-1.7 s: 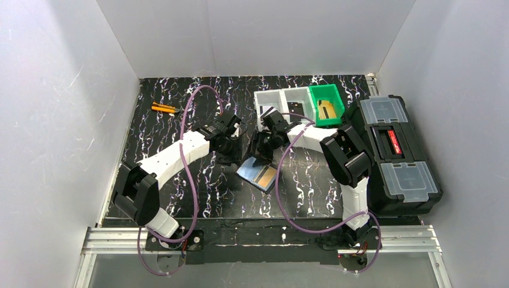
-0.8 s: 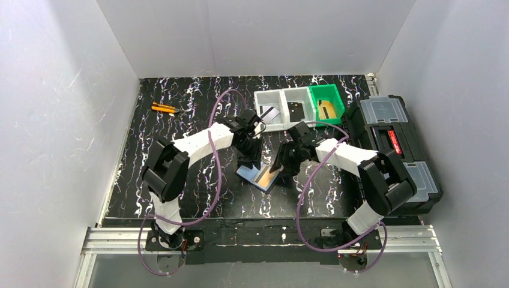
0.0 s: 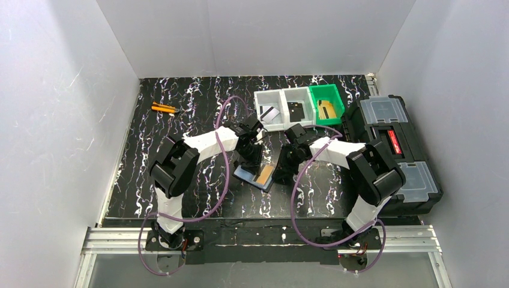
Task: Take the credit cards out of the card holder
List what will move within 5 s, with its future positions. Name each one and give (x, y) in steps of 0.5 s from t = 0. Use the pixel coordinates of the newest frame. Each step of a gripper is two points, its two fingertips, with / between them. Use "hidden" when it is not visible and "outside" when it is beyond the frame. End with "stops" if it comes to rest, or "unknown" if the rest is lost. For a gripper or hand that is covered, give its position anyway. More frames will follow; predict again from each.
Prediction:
gold credit card: (264, 175) (261, 176) (259, 176) (259, 176) (258, 175) (258, 175) (257, 175) (252, 175) (244, 174) (243, 163) (242, 151)
left gripper: (254, 173)/(258, 174) (253, 179)/(257, 179) (252, 181)/(256, 181) (251, 180)/(255, 179) (250, 180)/(254, 178) (249, 179)/(252, 177) (247, 179)/(250, 178) (243, 180)/(246, 178) (238, 178)/(240, 176) (237, 166)/(239, 164) (236, 154)/(237, 152)
right gripper: (272, 179)/(276, 183) (271, 176)/(275, 179) (266, 175)/(272, 178) (263, 176)/(267, 178) (263, 177)/(268, 178) (264, 177)/(268, 178) (264, 178)/(268, 178) (263, 178)/(267, 179) (262, 177)/(267, 178) (255, 163)/(264, 168) (248, 149)/(261, 158)

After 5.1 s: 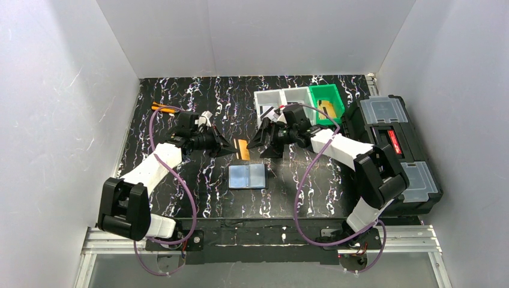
gold credit card: (242, 150) (246, 143) (254, 135) (281, 120) (325, 110) stops
left gripper: (236, 152)/(237, 150) (240, 147)/(240, 145) (235, 151)/(243, 144) (226, 157)/(242, 145) (223, 160)/(239, 149) (222, 162)/(239, 151) (222, 162)/(239, 151) (229, 166)/(249, 160) (237, 171)/(259, 168) (245, 175)/(264, 175) (248, 178)/(263, 179)
right gripper: (247, 147)/(260, 157) (246, 142)/(253, 147) (250, 135)/(254, 137) (276, 119)/(279, 121) (319, 106)/(322, 106) (319, 102)/(323, 103) (310, 96)/(324, 96) (306, 113)/(322, 117) (302, 131)/(320, 139) (297, 146)/(316, 155) (293, 153)/(313, 162)

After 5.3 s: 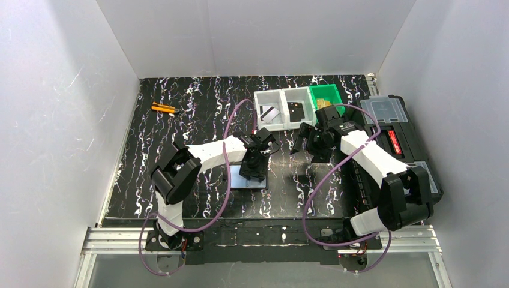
left gripper: (249, 179)/(262, 181) (250, 178)/(256, 180) (250, 178)/(254, 180) (250, 178)/(254, 180) (250, 179)/(254, 180) (251, 180)/(255, 180) (253, 181)/(256, 182) (243, 178)/(248, 179) (231, 175)/(238, 176) (225, 174)/(231, 175) (225, 174)/(231, 175)
right gripper: (290, 154)/(310, 163) (282, 157)/(303, 166) (271, 163)/(284, 174) (262, 167)/(270, 178) (260, 167)/(267, 175) (257, 169)/(264, 175) (258, 171)/(264, 174) (259, 171)/(264, 174) (252, 170)/(258, 172) (234, 166)/(243, 171) (233, 168)/(243, 173)

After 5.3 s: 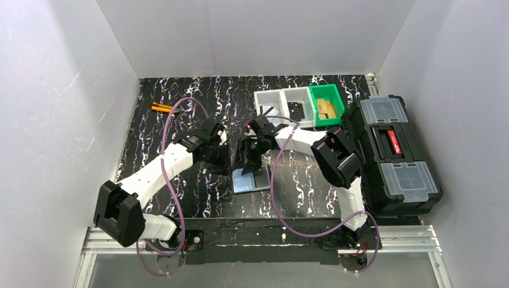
left gripper: (225, 174)/(231, 175) (230, 173)/(237, 173) (239, 172)/(247, 170) (247, 172)/(255, 171) (249, 176)/(257, 174) (252, 179)/(257, 177) stops
right gripper: (233, 169)/(243, 174) (242, 160)/(253, 165) (256, 161)/(266, 166) (262, 166)/(272, 171) (262, 172)/(271, 176) (265, 178)/(270, 180) stops

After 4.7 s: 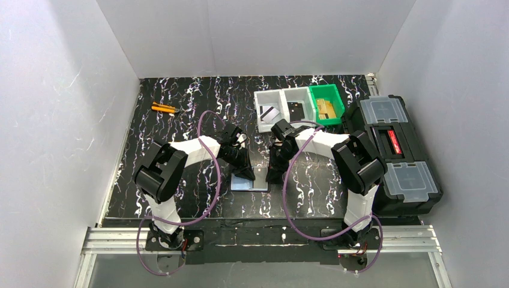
black credit card: (259, 178) (261, 178) (260, 178) (259, 178) (257, 178) (257, 178) (255, 178) (254, 178) (252, 178) (249, 178) (247, 178)
left gripper: (251, 180)/(255, 179) (251, 180)/(255, 179) (252, 181)/(255, 180) (252, 181)/(255, 180) (251, 181)/(254, 179) (249, 181)/(252, 180) (248, 181)/(250, 180) (247, 181)/(250, 180) (245, 181)/(247, 180) (242, 181)/(244, 180) (238, 181)/(241, 180)

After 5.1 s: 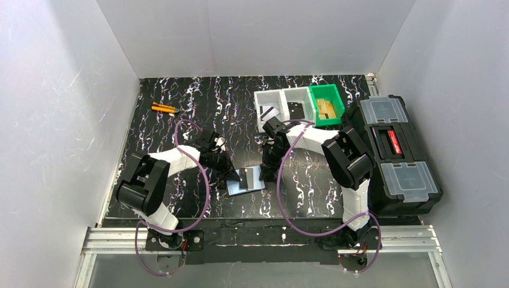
black credit card: (247, 178) (242, 178) (239, 178) (242, 167) (246, 155) (250, 149) (253, 146) (269, 134) (293, 114) (298, 110) (297, 112)
left gripper: (238, 181)/(240, 180) (234, 181)/(237, 179) (231, 180)/(233, 178) (234, 169)/(237, 167) (239, 156)/(241, 154) (242, 150)/(244, 148) (241, 152)/(246, 145) (234, 157)/(247, 143) (228, 160)/(244, 147) stops
right gripper: (260, 179)/(264, 180) (260, 179)/(264, 180) (258, 177)/(264, 179) (252, 163)/(261, 169) (247, 146)/(257, 157) (245, 140)/(252, 148) (248, 141)/(251, 143) (266, 128)/(269, 130) (294, 107)/(298, 108) (298, 98)/(308, 98) (292, 93)/(308, 96)

